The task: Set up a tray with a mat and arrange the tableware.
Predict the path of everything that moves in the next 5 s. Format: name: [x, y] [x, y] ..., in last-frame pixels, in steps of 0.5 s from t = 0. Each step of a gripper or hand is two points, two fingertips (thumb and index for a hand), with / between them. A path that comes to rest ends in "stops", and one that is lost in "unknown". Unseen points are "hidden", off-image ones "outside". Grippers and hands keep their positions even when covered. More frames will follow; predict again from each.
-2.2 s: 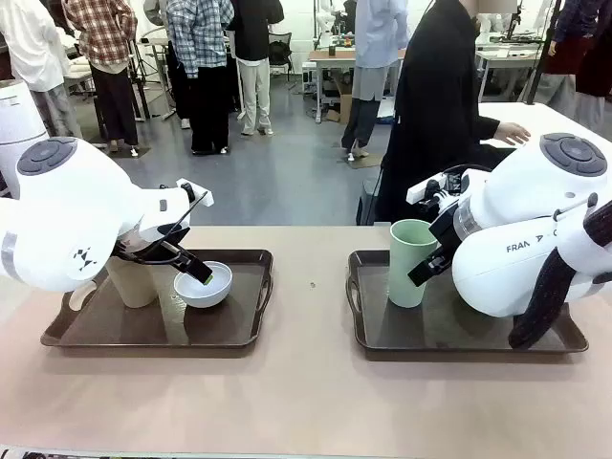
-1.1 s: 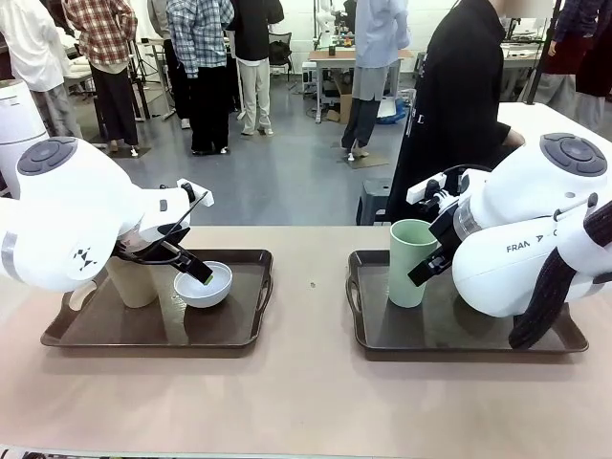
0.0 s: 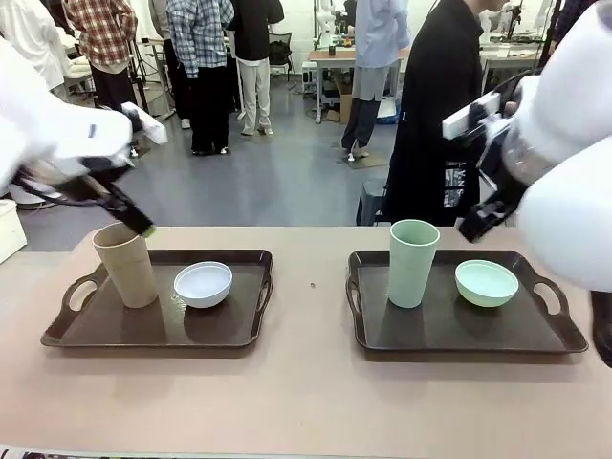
blue cloth mat: hidden hidden [516, 133] [495, 139] [454, 152] [429, 169] [435, 187] [442, 197] [443, 196] [445, 194] [434, 189]
hand on the left: outside outside [510, 128]/[514, 136] [478, 131]/[481, 139] [428, 143]/[428, 150] [395, 153]/[392, 162] [399, 168]/[394, 176] [403, 179]/[397, 186] [403, 177]/[396, 185] [403, 175]/[396, 183] [393, 168]/[386, 176]
hand on the right: outside outside [514, 117]/[518, 122] [495, 123]/[499, 128] [465, 134]/[472, 139] [452, 151]/[460, 158] [463, 169]/[472, 176] [474, 179]/[483, 185] [476, 178]/[485, 185] [479, 178]/[487, 185] [468, 173]/[476, 181]
robot's left gripper: [156, 234]/[125, 205] [124, 238]/[93, 207] [150, 203]/[126, 206] [142, 179]/[127, 197] [61, 183]/[56, 226] [63, 185]/[56, 228] [65, 183]/[61, 229] [64, 171]/[66, 219] stops
robot's right gripper: [511, 208]/[466, 238] [545, 215]/[492, 248] [538, 197]/[496, 188] [526, 192]/[496, 167] [563, 231]/[559, 175] [561, 240]/[563, 178] [554, 232]/[568, 164] stops

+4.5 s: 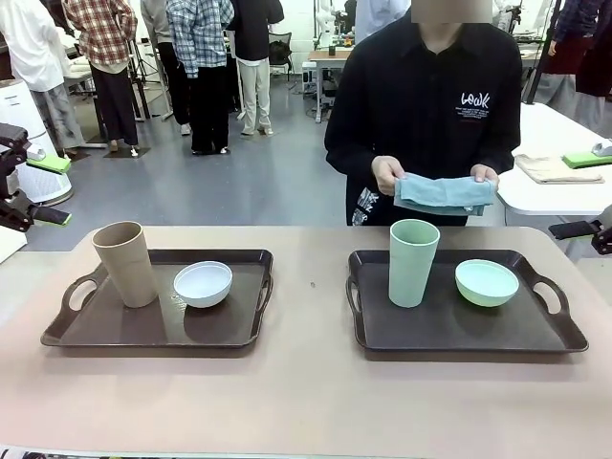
blue cloth mat: [445, 194] [434, 189] [422, 183] [409, 178] [399, 174] [406, 173] [416, 178] [419, 181] [413, 179] [408, 177] [402, 170]
hand on the left: [403, 175]/[396, 183] [393, 168]/[386, 176] [383, 161]/[377, 170] [394, 146]/[389, 155] [415, 131]/[410, 139] [420, 134]/[416, 142] [420, 132]/[421, 142] [415, 132]/[418, 143] [402, 134]/[405, 143] [388, 135]/[392, 143] [382, 115]/[386, 123]
hand on the right: [479, 178]/[487, 185] [468, 173]/[476, 181] [458, 169]/[466, 178] [445, 161]/[457, 175] [432, 150]/[445, 167] [426, 138]/[428, 147] [422, 133]/[428, 141] [426, 128]/[432, 137] [442, 127]/[444, 135] [459, 125]/[457, 133] [461, 137]/[459, 145]
robot's left gripper: [66, 171]/[68, 219] [67, 171]/[68, 219] [134, 140]/[124, 168] [255, 179]/[235, 158] [253, 175]/[236, 154] [327, 221]/[332, 191] [342, 218]/[346, 192] [352, 247]/[354, 227] [356, 247]/[358, 228] [366, 255]/[363, 232] [377, 260]/[371, 235]
robot's right gripper: [554, 232]/[565, 164] [555, 232]/[566, 164] outside/[594, 181] outside/[596, 216] outside/[598, 209] [604, 252]/[535, 226] [598, 259]/[532, 235] [593, 239]/[534, 233] [597, 241]/[539, 236] [573, 234]/[520, 231] [545, 252]/[501, 249]

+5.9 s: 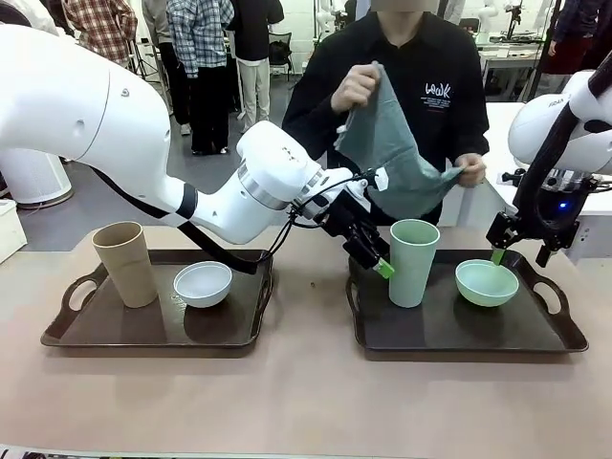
green cup: [412, 263] [414, 264] [417, 264] [419, 265] [418, 264] [419, 251] [423, 218] [427, 184] [428, 178] stops
green bowl: [487, 283] [487, 283] [487, 283] [487, 283] [483, 278] [488, 265] [507, 238] [527, 211] stops
blue cloth mat: [392, 155] [403, 154] [414, 154] [425, 153] [410, 150] [402, 148] hidden hidden hidden hidden [433, 236]
hand on the left: [376, 70]/[379, 77] [382, 83]/[383, 91] [387, 97]/[388, 104] [393, 110]/[393, 118] [404, 94]/[403, 101] [410, 91]/[407, 99] [406, 110]/[405, 118] [401, 128]/[402, 136] [385, 157]/[384, 165] [366, 188]/[361, 197] [350, 219]/[343, 230]
hand on the right: [458, 165]/[459, 173] [458, 141]/[457, 149] [457, 116]/[455, 124] [457, 91]/[452, 99] [432, 89]/[431, 98] [417, 88]/[418, 97] outside outside outside outside [563, 222]/[570, 235]
robot's left gripper: [391, 275]/[390, 253] [398, 277]/[397, 255] [405, 278]/[404, 254] [417, 276]/[416, 270] [415, 278]/[414, 263] [413, 279]/[412, 258] [423, 237]/[420, 214] [420, 193]/[415, 167] [421, 202]/[416, 178] stops
robot's right gripper: [540, 266]/[497, 264] [531, 274]/[492, 272] [521, 279]/[483, 277] [498, 285]/[495, 285] [498, 286]/[496, 286] [504, 280]/[502, 280] [526, 242]/[524, 243] [558, 202]/[555, 202] [550, 211]/[548, 211] stops

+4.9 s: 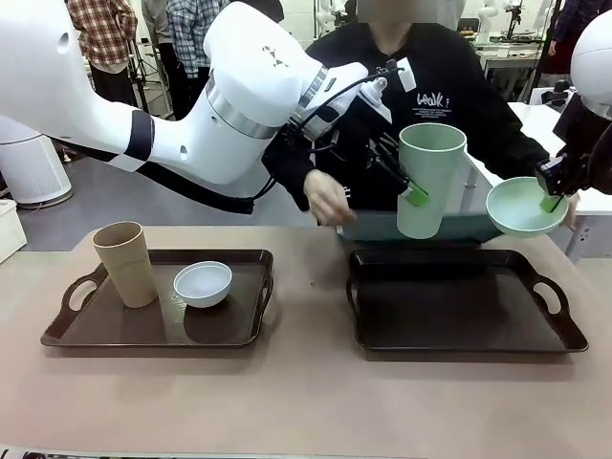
green cup: [428, 180] [428, 180] [428, 180] [428, 180] [428, 180] [428, 180] [428, 180] [422, 195] [417, 227] [414, 241] [411, 249]
green bowl: [527, 207] [527, 207] [527, 207] [527, 207] [527, 207] [527, 207] [527, 207] [520, 228] [504, 254] [501, 266] [498, 275]
blue cloth mat: [430, 229] [445, 264] [459, 298] [467, 318] [466, 317] stops
hand on the left: [350, 212]/[343, 222] [350, 247]/[343, 261] [351, 281]/[343, 300] [347, 279]/[340, 293] [351, 242]/[344, 252] [342, 228]/[337, 243] [381, 195]/[376, 203] [384, 177]/[383, 185] [399, 179]/[395, 186] [423, 178]/[422, 185] [456, 169]/[456, 175]
hand on the right: [559, 215]/[567, 228] [575, 251]/[584, 264] [590, 286]/[601, 301] [567, 287]/[582, 300] [506, 240]/[517, 245] [497, 220]/[506, 229] outside [446, 188]/[446, 197] [434, 178]/[442, 185] [437, 170]/[445, 175] [458, 157]/[467, 160]
robot's left gripper: [422, 200]/[417, 175] [422, 199]/[417, 175] [422, 199]/[417, 175] [422, 199]/[417, 175] [422, 199]/[417, 175] [422, 199]/[417, 175] [422, 199]/[417, 175] [417, 211]/[413, 187] [409, 246]/[410, 222] [408, 253]/[408, 230] [406, 268]/[407, 246]
robot's right gripper: [550, 209]/[548, 209] [550, 209]/[548, 209] [550, 209]/[548, 209] [550, 209]/[548, 209] [550, 209]/[548, 209] [550, 209]/[548, 209] [550, 209]/[548, 209] [544, 226]/[542, 226] [523, 260]/[521, 260] [521, 266]/[519, 266] [515, 283]/[513, 283]

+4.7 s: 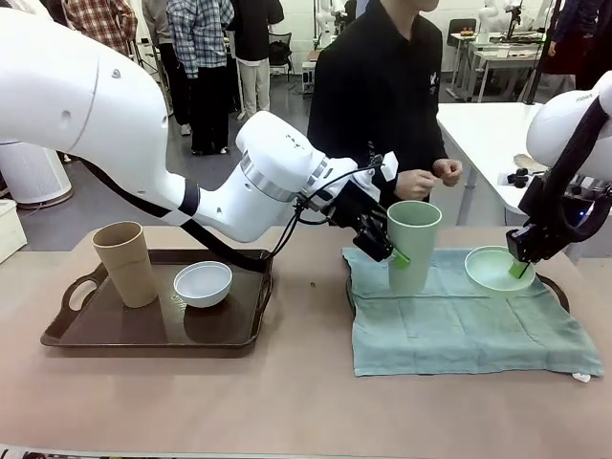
green cup: [412, 247] [411, 250] [410, 254] [409, 258] [405, 260] stops
green bowl: [500, 271] [497, 278] [494, 283] stops
beige cloth mat: [558, 169] hidden hidden hidden hidden hidden hidden hidden hidden [525, 141] [509, 139]
hand on the left: [433, 178]/[432, 185] [472, 163]/[472, 169] [502, 152]/[502, 158] [514, 143]/[514, 149] [516, 134]/[516, 140] outside [552, 149]/[555, 156] [552, 131]/[554, 138] [552, 113]/[554, 120] [552, 96]/[554, 102] [525, 112]/[527, 120]
hand on the right: [438, 166]/[447, 171] [472, 150]/[480, 153] [496, 138]/[502, 139] [505, 133]/[511, 135] [513, 131]/[519, 134] outside outside outside outside [526, 110]/[534, 115] [519, 111]/[525, 115]
robot's left gripper: [406, 264]/[406, 242] [405, 266]/[406, 244] [403, 270]/[404, 247] [402, 275]/[404, 249] [400, 270]/[398, 247] [388, 265]/[382, 247] [352, 261]/[344, 245] [315, 236]/[287, 223] stops
robot's right gripper: [518, 276]/[516, 276] [514, 286]/[512, 286] [508, 289]/[507, 289] [516, 287]/[500, 288] [518, 279]/[500, 279] [540, 245]/[509, 246] [565, 228]/[531, 229] [598, 213]/[558, 219] stops

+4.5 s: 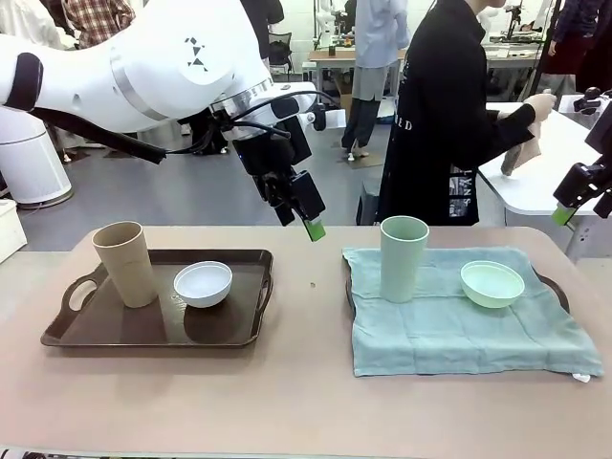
beige cloth mat: [525, 141] [509, 139] [493, 137] [467, 148] [418, 152] [364, 157] [338, 161] [325, 163] [291, 164] [266, 169] [241, 175]
hand on the left: [552, 96]/[554, 102] [525, 112]/[527, 120] [498, 129]/[500, 138] [452, 140]/[449, 147] [397, 138]/[395, 146] [341, 128]/[339, 137] [319, 126]/[314, 134] [308, 129]/[299, 135] [274, 131]/[262, 134] [245, 136]/[235, 140] [217, 141]/[209, 146]
hand on the right: [526, 110]/[534, 115] [519, 111]/[525, 115] [512, 112]/[517, 116] [490, 122]/[486, 131] [443, 127]/[438, 134] [381, 137]/[376, 144] [343, 143]/[336, 150] [323, 143]/[315, 150] [289, 142]/[281, 150] [268, 146]/[260, 154] [247, 151]/[239, 157]
robot's left gripper: [318, 237]/[291, 223] [318, 237]/[292, 223] [310, 229]/[281, 218] [172, 206]/[127, 203] [149, 129]/[124, 147] [111, 116]/[107, 142] [68, 77]/[101, 131] [80, 103]/[105, 156] [92, 143]/[106, 194] [91, 134]/[106, 186] [91, 134]/[106, 186]
robot's right gripper: [599, 215]/[559, 221] [599, 215]/[559, 221] [603, 210]/[563, 216] outside/[575, 206] [583, 204]/[549, 192] [579, 213]/[553, 188] [583, 199]/[598, 141] [578, 199]/[592, 141] [579, 210]/[592, 153] stops

